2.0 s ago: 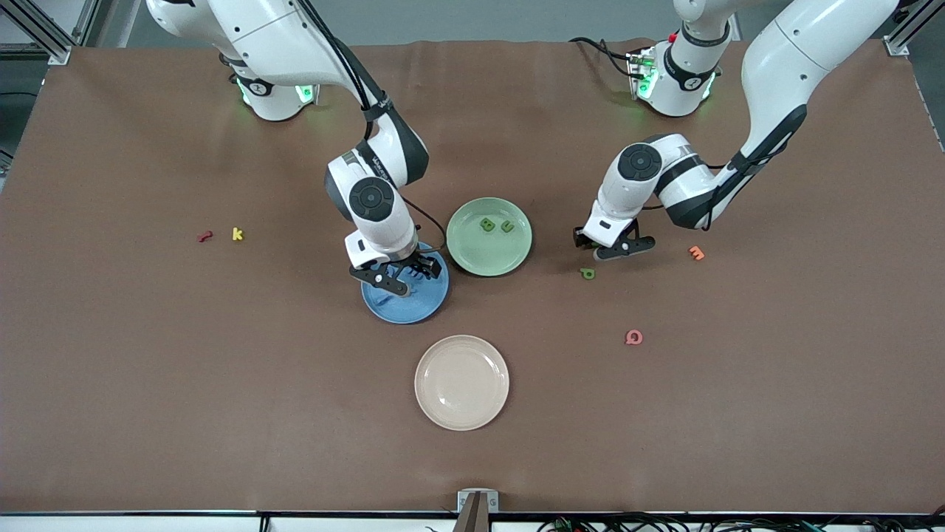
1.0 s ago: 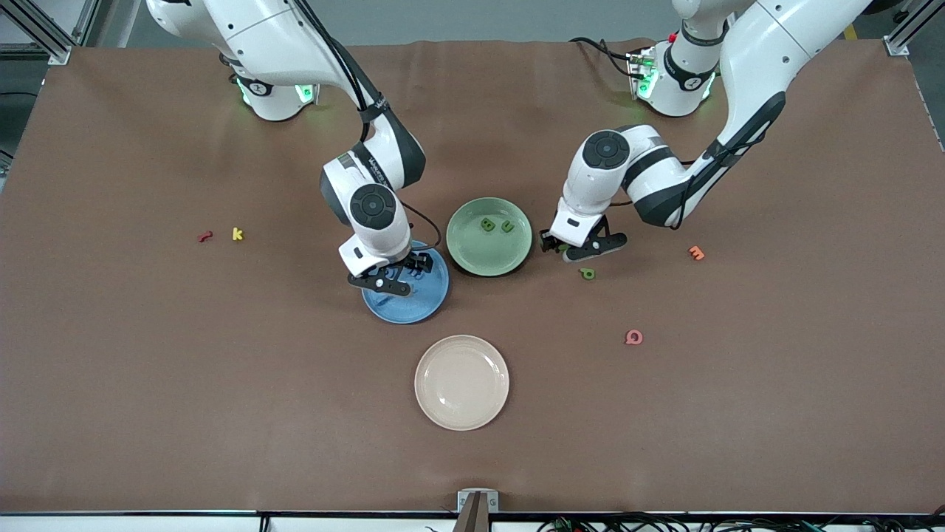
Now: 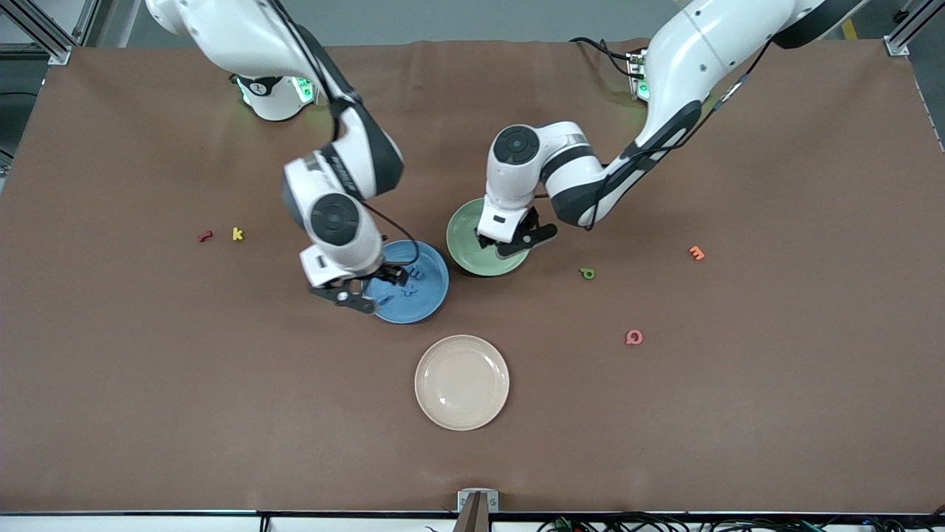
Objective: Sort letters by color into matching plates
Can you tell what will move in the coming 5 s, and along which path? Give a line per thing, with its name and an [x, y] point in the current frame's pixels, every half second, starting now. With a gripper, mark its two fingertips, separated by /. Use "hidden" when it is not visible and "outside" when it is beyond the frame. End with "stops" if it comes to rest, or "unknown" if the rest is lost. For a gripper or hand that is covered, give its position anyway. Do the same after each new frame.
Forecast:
robot's left gripper: [496, 245]/[511, 239] [478, 252]/[492, 246] [479, 254]/[494, 247] [485, 265]/[518, 249] [539, 263]/[574, 252] [567, 267]/[602, 263] [566, 269]/[600, 267] [570, 273]/[602, 271] [574, 275]/[594, 273] [577, 275]/[591, 275] [569, 271]/[583, 270]
robot's right gripper: [358, 266]/[397, 279] [366, 259]/[404, 275] [320, 268]/[362, 281] [205, 261]/[254, 268] [111, 250]/[163, 253] [64, 242]/[118, 248] [46, 239]/[103, 246] [37, 232]/[94, 239] [32, 204]/[90, 210] [21, 164]/[81, 169] [19, 148]/[79, 153]

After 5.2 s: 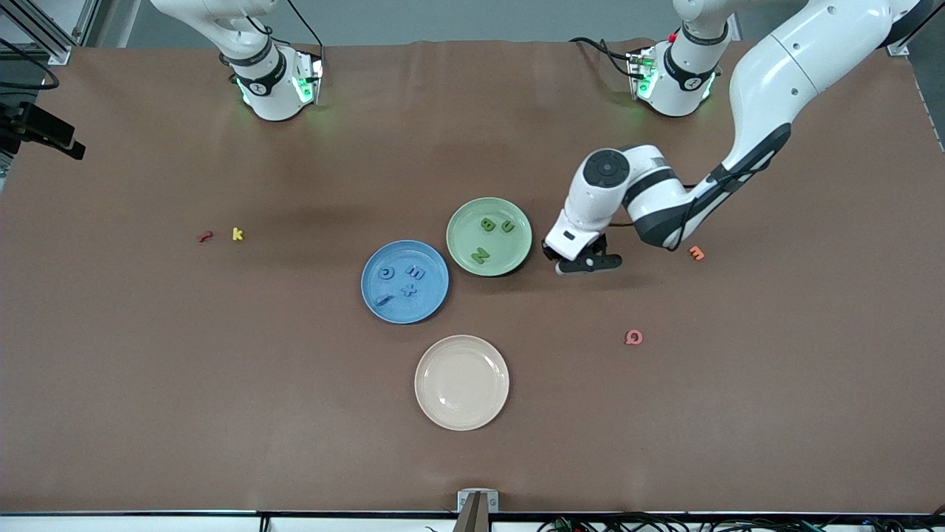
robot's left gripper: [559, 263]/[573, 262] [517, 241]/[531, 238] [497, 251]/[511, 248] [488, 256]/[513, 249] [499, 272]/[535, 260] [564, 280]/[604, 270] [586, 287]/[627, 280] [632, 293]/[674, 291] [700, 274]/[743, 275] [778, 245]/[827, 241] [840, 229]/[898, 225]
robot's right gripper: [21, 149]/[82, 154] [25, 155]/[85, 158] [22, 159]/[84, 158] [23, 159]/[86, 158] [24, 159]/[86, 158] [28, 159]/[89, 159] [30, 158]/[91, 159] [30, 158]/[91, 159] [35, 159]/[96, 159] [38, 159]/[99, 158] [45, 159]/[107, 158]

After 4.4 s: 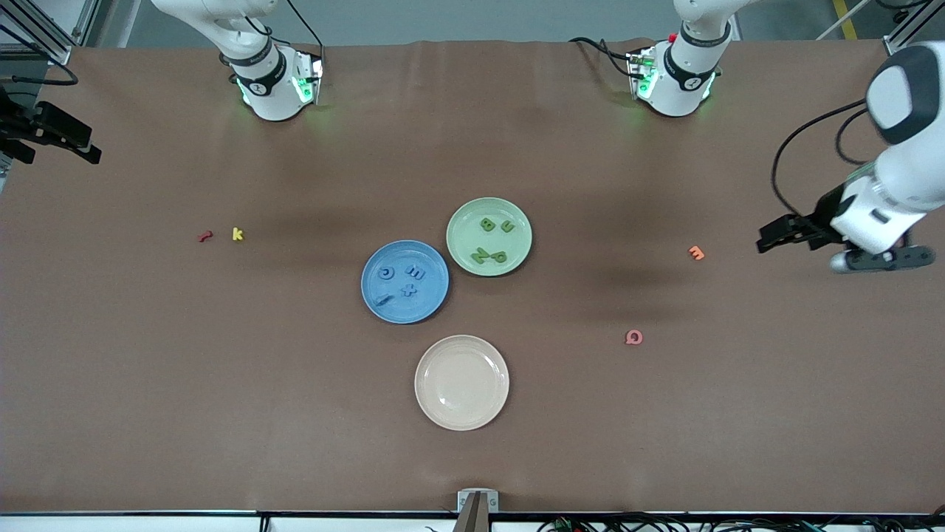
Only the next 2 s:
robot's left gripper: [761, 250]/[808, 247] [832, 237]/[889, 233] [847, 220]/[907, 216] [835, 211]/[896, 209] [840, 209]/[901, 207]

